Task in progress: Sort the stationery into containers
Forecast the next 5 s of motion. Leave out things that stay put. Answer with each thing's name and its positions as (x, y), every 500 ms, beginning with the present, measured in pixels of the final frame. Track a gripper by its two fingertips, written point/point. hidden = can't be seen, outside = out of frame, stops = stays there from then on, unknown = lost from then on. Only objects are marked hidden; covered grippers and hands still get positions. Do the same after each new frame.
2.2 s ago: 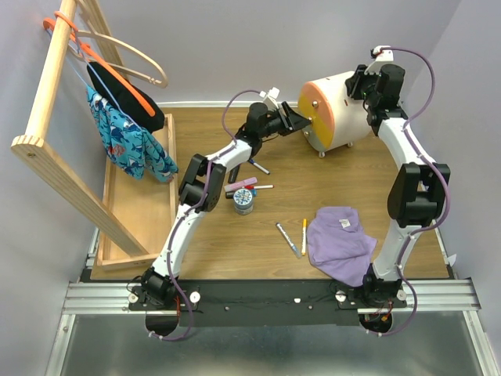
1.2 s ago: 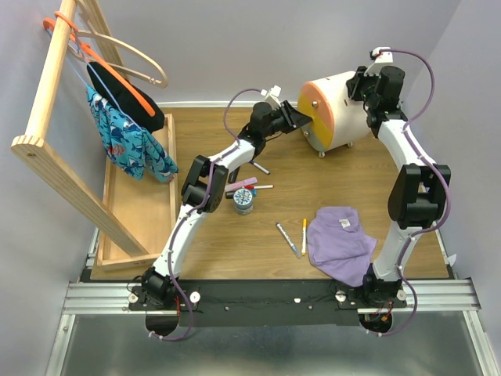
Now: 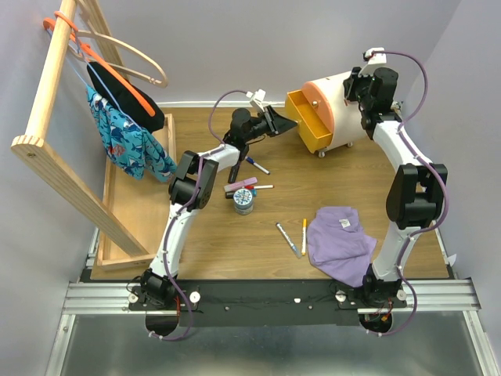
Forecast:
robot's left gripper: (293, 123)/(295, 122) (288, 120)/(293, 119) (277, 123)/(283, 121) (286, 124)/(292, 123) (291, 121)/(296, 120) (291, 122)/(296, 121) (293, 123)/(296, 122) (291, 124)/(293, 123) (288, 124)/(290, 123) (281, 127)/(287, 124) (262, 133)/(276, 135)
robot's right gripper: (343, 82)/(348, 82) (343, 82)/(348, 81) (343, 83)/(349, 82) (343, 83)/(349, 82) (343, 83)/(349, 82) (342, 83)/(348, 82) (341, 83)/(346, 82) (340, 82)/(345, 82) (339, 82)/(344, 81) (338, 82)/(344, 81) (334, 95)/(354, 92)

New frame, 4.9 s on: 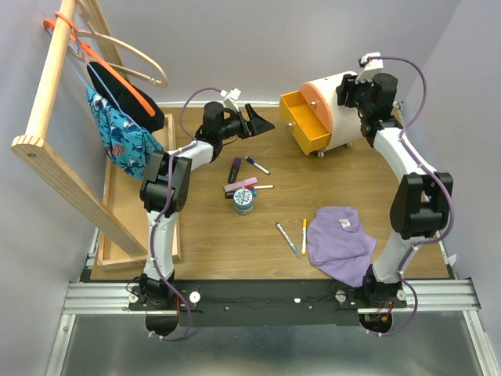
round jar with blue patterned lid: (243, 201) (243, 201) (243, 201) (243, 201) (243, 201) (242, 202) (254, 164) hidden hidden hidden hidden
robot's left gripper: (262, 129)/(274, 126) (261, 158)/(276, 172) (218, 189)/(235, 213) (194, 188)/(215, 208) (193, 189)/(214, 208) (193, 189)/(215, 207) (200, 183)/(220, 204) (223, 176)/(239, 199) (225, 172)/(241, 196) (226, 170)/(242, 193) (226, 169)/(243, 191)
robot's right gripper: (335, 88)/(351, 86) (327, 120)/(347, 112) (275, 181)/(277, 160) (250, 206)/(243, 184) (245, 209)/(238, 188) (243, 207)/(238, 192) (254, 172)/(256, 154) (277, 109)/(291, 95) (292, 103)/(308, 90) (293, 107)/(308, 95) (292, 110)/(306, 98)

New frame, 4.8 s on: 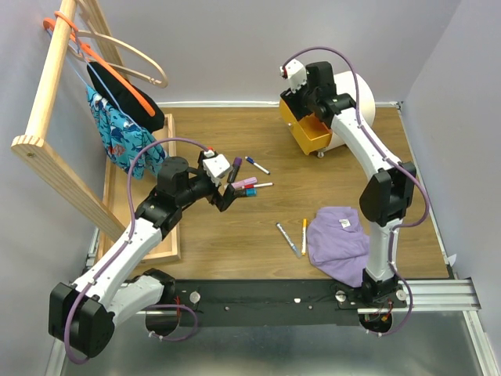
round jar with blue patterned lid: hidden hidden hidden (300, 114) (300, 114) (300, 114) (300, 114) (300, 114) (300, 114) (305, 113) (310, 112)
robot's left gripper: (226, 169)/(243, 192) (228, 171)/(245, 193) (238, 169)/(255, 187) (278, 133)/(279, 133) (295, 127)/(295, 127) (299, 126)/(299, 126) (302, 114)/(302, 114) (293, 104)/(293, 104) (287, 118)/(287, 118) (296, 115)/(296, 115) (303, 116)/(303, 116)
robot's right gripper: (292, 109)/(307, 97) (290, 112)/(307, 99) (288, 111)/(308, 98) (322, 68)/(322, 68) (342, 74)/(342, 74) (337, 81)/(337, 81) (337, 80)/(337, 80) (336, 80)/(336, 80) (334, 79)/(334, 79) (334, 79)/(334, 79) (329, 79)/(329, 79)

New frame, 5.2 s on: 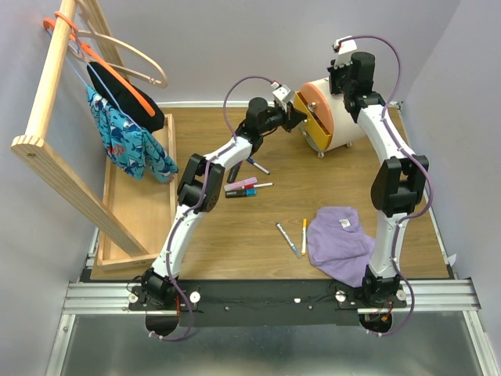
orange drawer: (319, 105) (319, 105) (319, 105) (319, 105) (319, 105) (319, 105) (319, 105) (318, 105) (315, 108) (310, 111) (307, 112)
robot's left gripper: (305, 115)/(306, 115) (308, 114)/(309, 115) (293, 115)/(305, 122) (297, 104)/(306, 106) (307, 100)/(316, 107) (311, 103)/(319, 109) (311, 103)/(318, 108) (310, 103)/(316, 107) (302, 108)/(306, 110) (293, 112)/(297, 114) (287, 115)/(291, 117)

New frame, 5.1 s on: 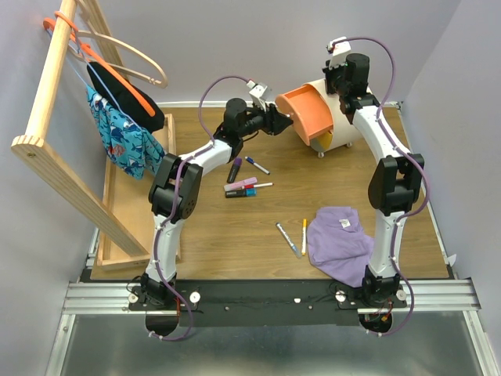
orange drawer: (306, 113) (306, 113) (302, 113) (282, 123) (262, 137) (263, 143) (263, 143) (263, 143) (264, 148) (266, 154) (266, 155)
white marker with dark blue cap: (258, 165) (258, 165) (258, 165) (252, 166) (242, 166) (237, 165) (237, 165) (237, 165) (235, 167) stops
plain white marker: hidden hidden hidden hidden (239, 162) (239, 170) (240, 169) (240, 169) (236, 173) (232, 178) (234, 181)
robot's left gripper: (284, 115)/(292, 120) (275, 117)/(289, 125) (245, 159)/(263, 176) (219, 174)/(239, 194) (209, 173)/(230, 192) (232, 132)/(250, 147) (237, 122)/(254, 132) (238, 135)/(249, 141) (239, 141)/(244, 143) (238, 149)/(245, 151) (226, 144)/(240, 147)
robot's right gripper: (325, 78)/(325, 78) (325, 78)/(325, 78) (313, 95)/(331, 89) (279, 186)/(293, 177) (275, 191)/(290, 183) (270, 166)/(284, 159) (277, 153)/(291, 146) (280, 151)/(294, 144) (278, 151)/(291, 145) (276, 149)/(288, 143) (258, 132)/(270, 130)

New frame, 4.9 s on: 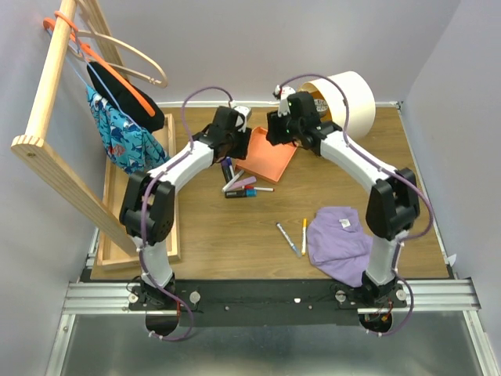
orange drawer: (267, 154) (265, 156) (264, 156) (269, 157) (272, 155) (253, 138) (255, 126) (284, 118) (292, 117) (294, 119) (295, 120)
robot's left gripper: (233, 149)/(247, 153) (204, 169)/(219, 173) (195, 175)/(210, 179) (192, 178)/(208, 181) (194, 177)/(210, 180) (200, 173)/(214, 176) (201, 166)/(216, 170) (204, 166)/(218, 170) (205, 163)/(219, 167) stops
robot's right gripper: (266, 137)/(278, 133) (235, 140)/(247, 142) (240, 145)/(249, 147) (241, 150)/(246, 151) (249, 161)/(250, 161) (239, 154)/(239, 154) (247, 141)/(247, 141) (276, 125)/(276, 125) (277, 125)/(277, 125) (279, 128)/(279, 128) (282, 128)/(282, 128)

